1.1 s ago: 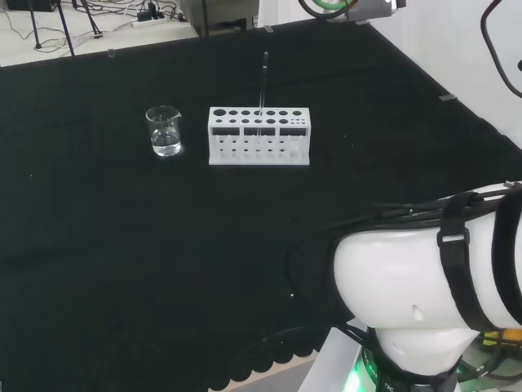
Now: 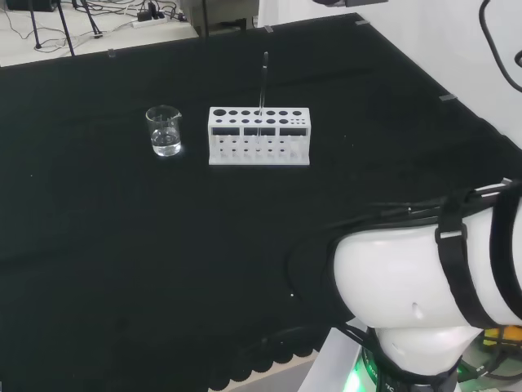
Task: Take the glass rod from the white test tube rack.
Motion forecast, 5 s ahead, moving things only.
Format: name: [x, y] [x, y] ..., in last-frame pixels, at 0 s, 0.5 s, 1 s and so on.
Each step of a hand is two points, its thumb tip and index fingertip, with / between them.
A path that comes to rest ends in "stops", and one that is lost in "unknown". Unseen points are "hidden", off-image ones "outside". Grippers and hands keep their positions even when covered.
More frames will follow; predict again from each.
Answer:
five-fingered robot hand: outside outside outside outside outside [255, 19]/[258, 0] [257, 30]/[258, 9] [259, 45]/[259, 20] [261, 60]/[259, 32] [261, 64]/[259, 43] [261, 69]/[259, 55]

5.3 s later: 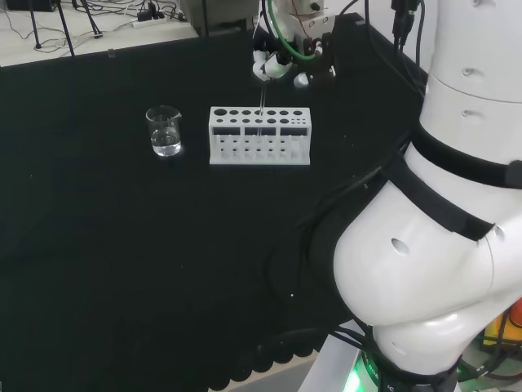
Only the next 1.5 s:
clear glass rod: [263, 101] [259, 83] [258, 58] [261, 31]
five-fingered robot hand: [261, 72]/[259, 62] [252, 52]/[250, 42] [245, 26]/[243, 16] outside

